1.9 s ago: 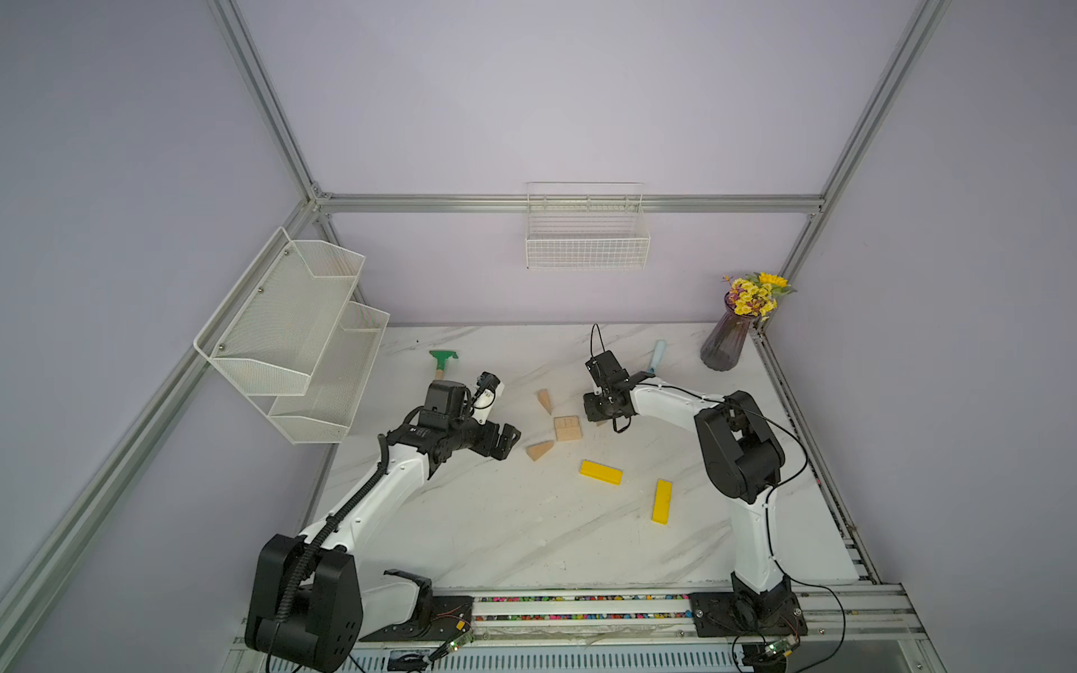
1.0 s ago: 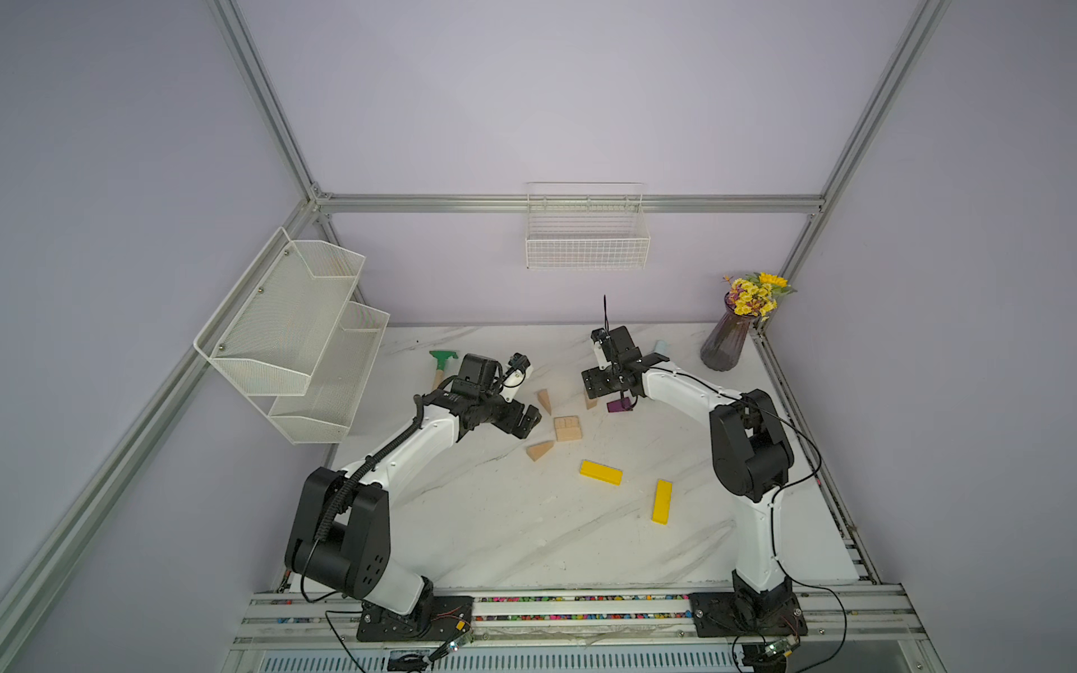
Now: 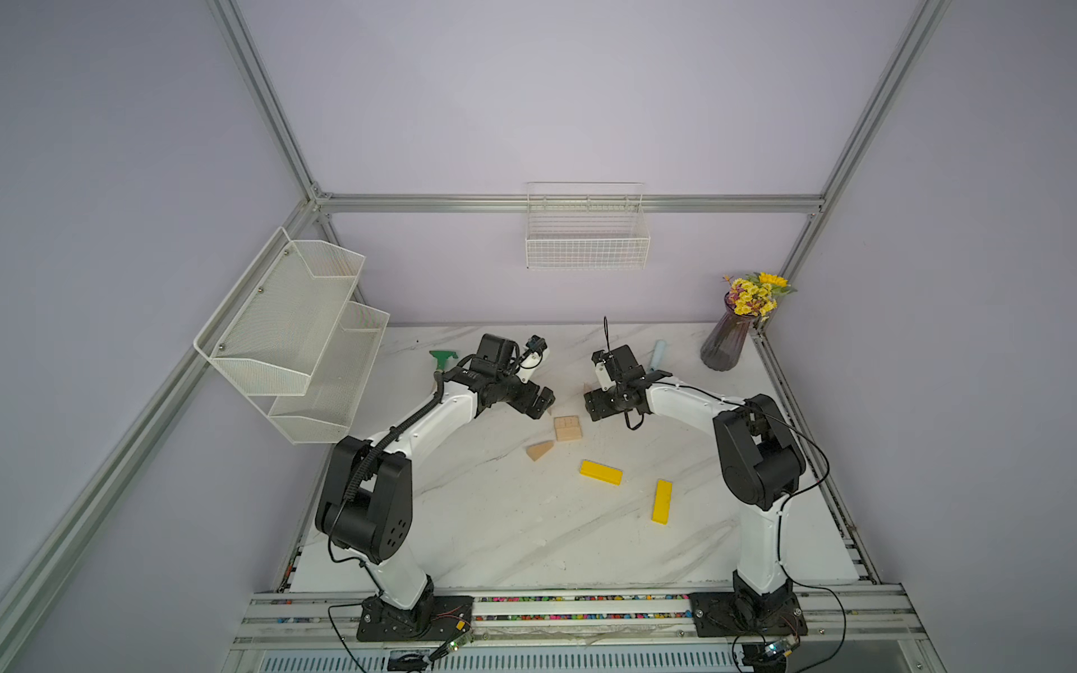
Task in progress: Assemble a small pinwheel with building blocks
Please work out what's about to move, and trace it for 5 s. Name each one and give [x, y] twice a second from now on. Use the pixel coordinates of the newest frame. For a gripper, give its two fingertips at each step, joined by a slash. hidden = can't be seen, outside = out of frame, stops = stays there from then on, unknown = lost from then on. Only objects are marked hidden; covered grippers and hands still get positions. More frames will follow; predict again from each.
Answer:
robot's left gripper: [523, 379]/[554, 400] [525, 383]/[556, 405] [553, 382]/[580, 406] [576, 387]/[598, 404] [589, 389]/[595, 393] [580, 399]/[583, 400] [578, 402]/[582, 404] [576, 404]/[588, 408] [578, 405]/[588, 408] [574, 406]/[593, 411] [576, 380]/[599, 387]
robot's right gripper: [586, 408]/[611, 399] [593, 402]/[619, 396] [607, 394]/[635, 390] [638, 384]/[668, 387] [645, 393]/[674, 397] [642, 394]/[671, 398] [642, 393]/[670, 397] [641, 394]/[670, 398] [641, 394]/[670, 398] [640, 397]/[669, 401] [642, 379]/[672, 376]

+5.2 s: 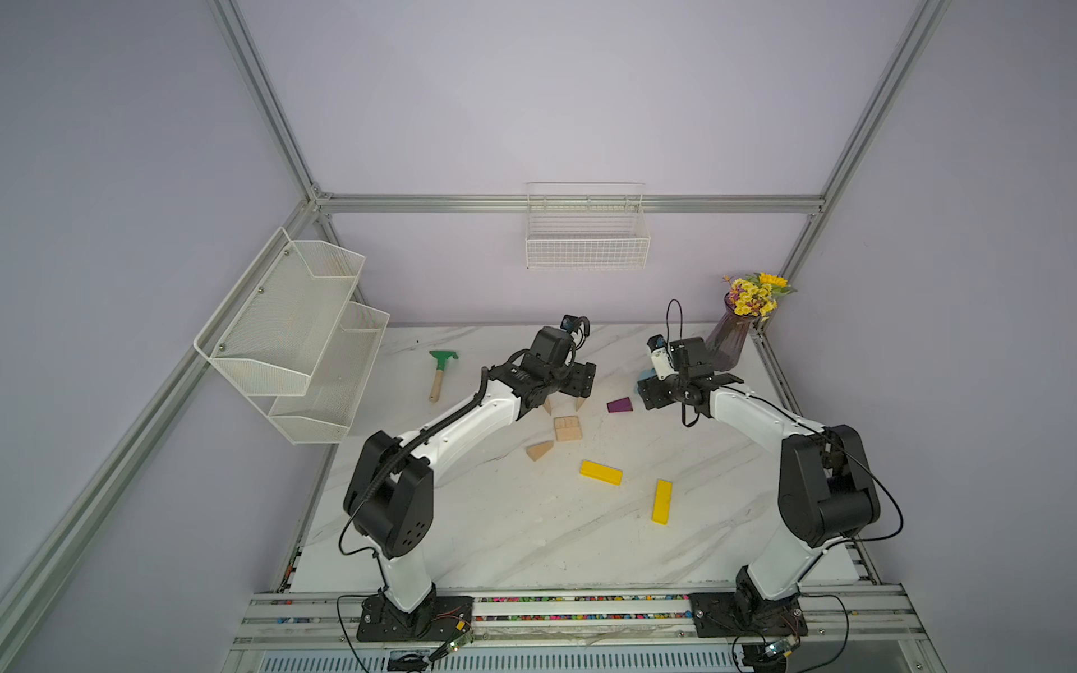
robot's left gripper: [561, 364]/[595, 373] [517, 379]/[560, 394] [509, 412]/[551, 423] [511, 417]/[553, 426] [520, 422]/[560, 430] [523, 421]/[562, 429] [524, 425]/[562, 432] stops
robot's right gripper: [639, 390]/[667, 380] [634, 410]/[654, 391] [630, 412]/[646, 392] [626, 407]/[642, 387] [638, 389]/[658, 371] [627, 404]/[642, 380] [614, 407]/[625, 384] [611, 404]/[618, 391] [622, 409]/[627, 401] [615, 400]/[626, 385] [616, 403]/[621, 395]

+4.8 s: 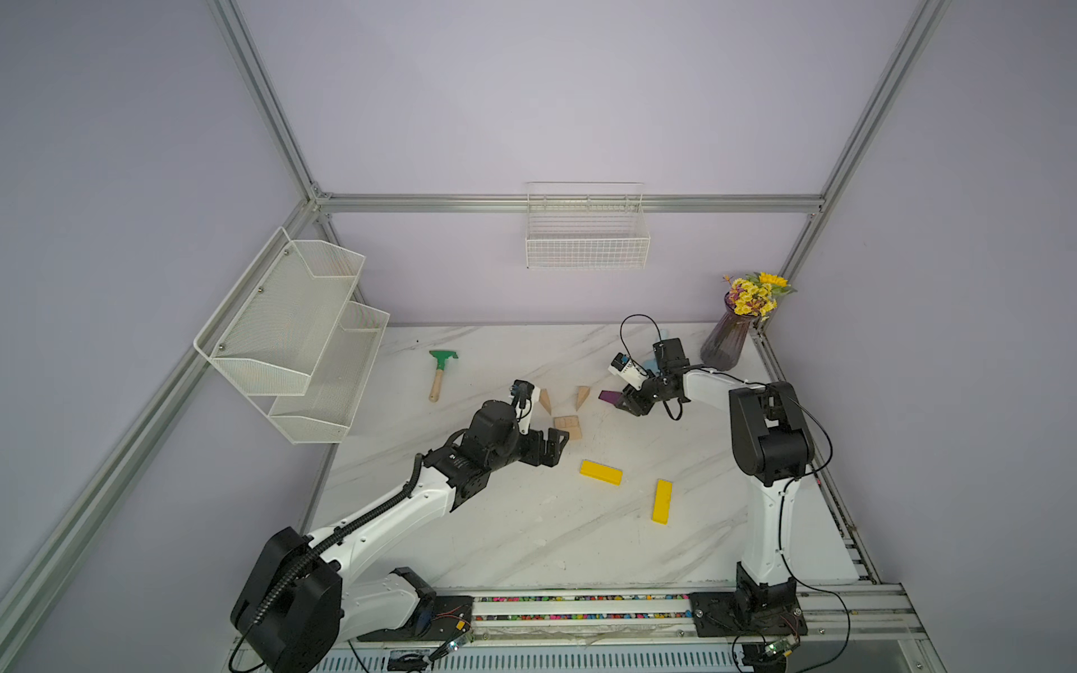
purple wedge block: [611, 397] [611, 393] [611, 395] [612, 411] hidden hidden hidden [611, 437] stops
robot's left gripper: [530, 426]/[568, 436] [536, 417]/[573, 433] [550, 392]/[573, 433] [594, 390]/[595, 429] [606, 409]/[604, 417] [607, 421]/[606, 428] [610, 437]/[609, 443] [612, 430]/[611, 447] [611, 398]/[615, 436] [523, 330]/[562, 352] [506, 365]/[547, 378]
robot's right gripper: [615, 405]/[624, 393] [616, 403]/[621, 396] [616, 401]/[620, 395] [613, 419]/[615, 415] [612, 420]/[614, 417] [633, 414]/[642, 408] [665, 385]/[685, 381] [665, 385]/[687, 381] [673, 376]/[701, 372] [607, 410]/[630, 404] [606, 436]/[631, 429]

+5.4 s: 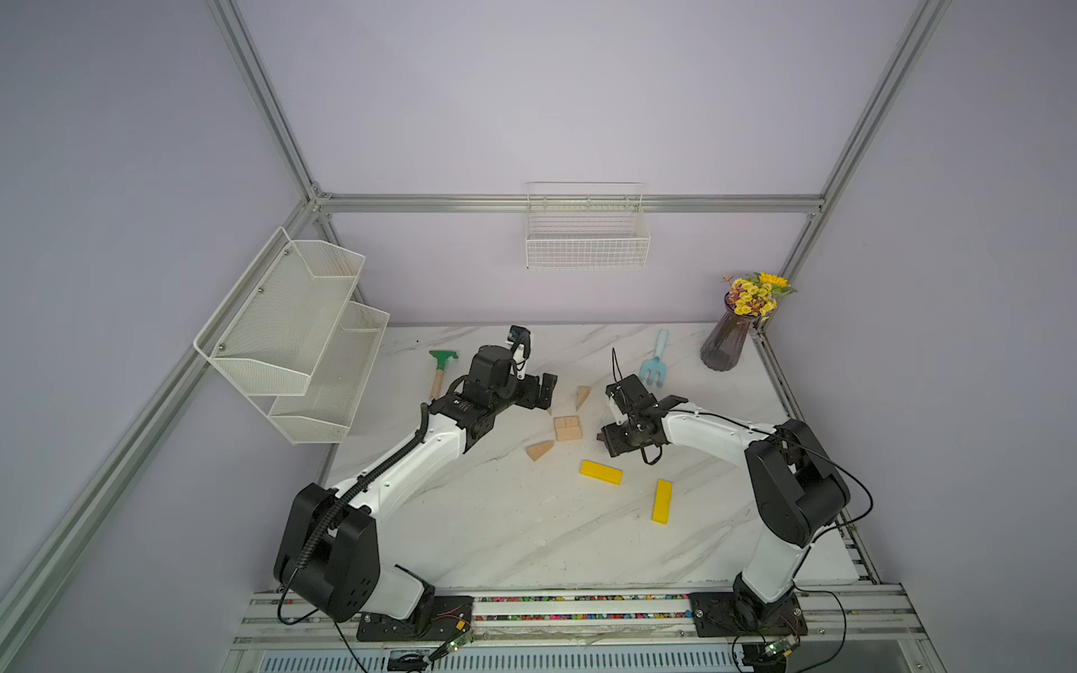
yellow rectangular block: [601, 473] [601, 473] [601, 473] [601, 473] [601, 473] [602, 474] [599, 479] [585, 477] [570, 471] stops
robot's left gripper: [516, 368]/[556, 379] [522, 367]/[561, 379] [523, 369]/[562, 381] [524, 370]/[562, 381] [507, 371]/[549, 378] [494, 373]/[536, 376] [493, 377]/[535, 378] [495, 379]/[537, 380] stops
robot's right gripper: [606, 445]/[628, 438] [604, 447]/[618, 442] [600, 444]/[612, 440] [599, 445]/[613, 441] [594, 437]/[619, 430] [582, 480]/[605, 468] [594, 479]/[607, 473] [569, 471]/[581, 470] [556, 459]/[577, 462] [563, 462]/[577, 464] [567, 456]/[580, 457]

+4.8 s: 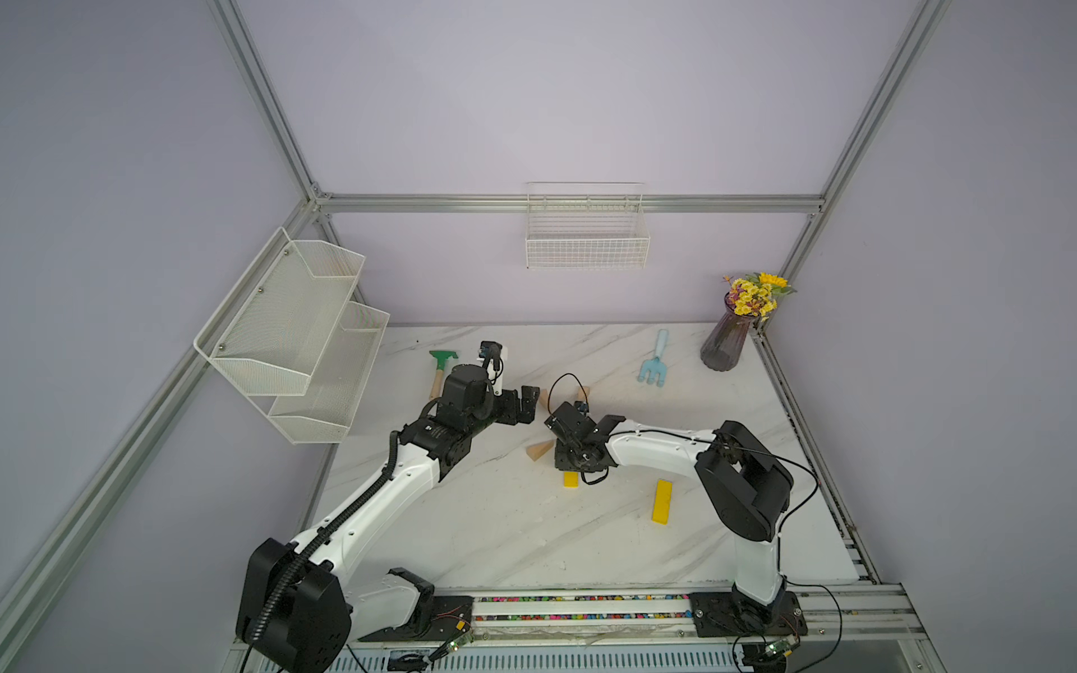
yellow rectangular block: [661, 501] [661, 501] [661, 501] [661, 501] [661, 501] [661, 501] [661, 501] [660, 501] [651, 500] [589, 502] [576, 499]
robot's right gripper: [564, 459]/[577, 460] [568, 453]/[581, 453] [566, 450]/[579, 451] [562, 450]/[582, 450] [600, 453]/[626, 459] [642, 480]/[668, 490] [646, 481]/[666, 490] [650, 485]/[674, 496] [646, 498]/[659, 502] [574, 500]/[587, 501] [563, 495]/[581, 496]

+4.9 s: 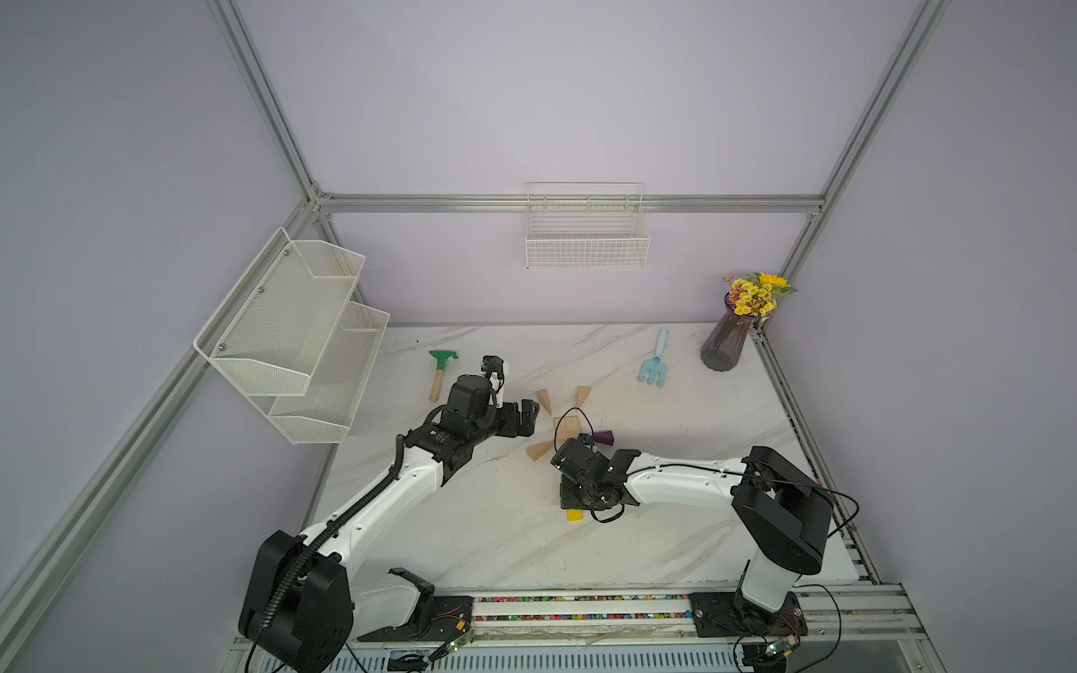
robot's right gripper: [563, 496]/[582, 498] [567, 490]/[582, 492] [568, 489]/[583, 491] [568, 488]/[583, 489] [562, 473]/[588, 475] [564, 447]/[588, 449] [561, 452]/[583, 453] [561, 453]/[580, 454] [562, 454]/[578, 454] [561, 451]/[583, 451] [561, 498]/[580, 496]

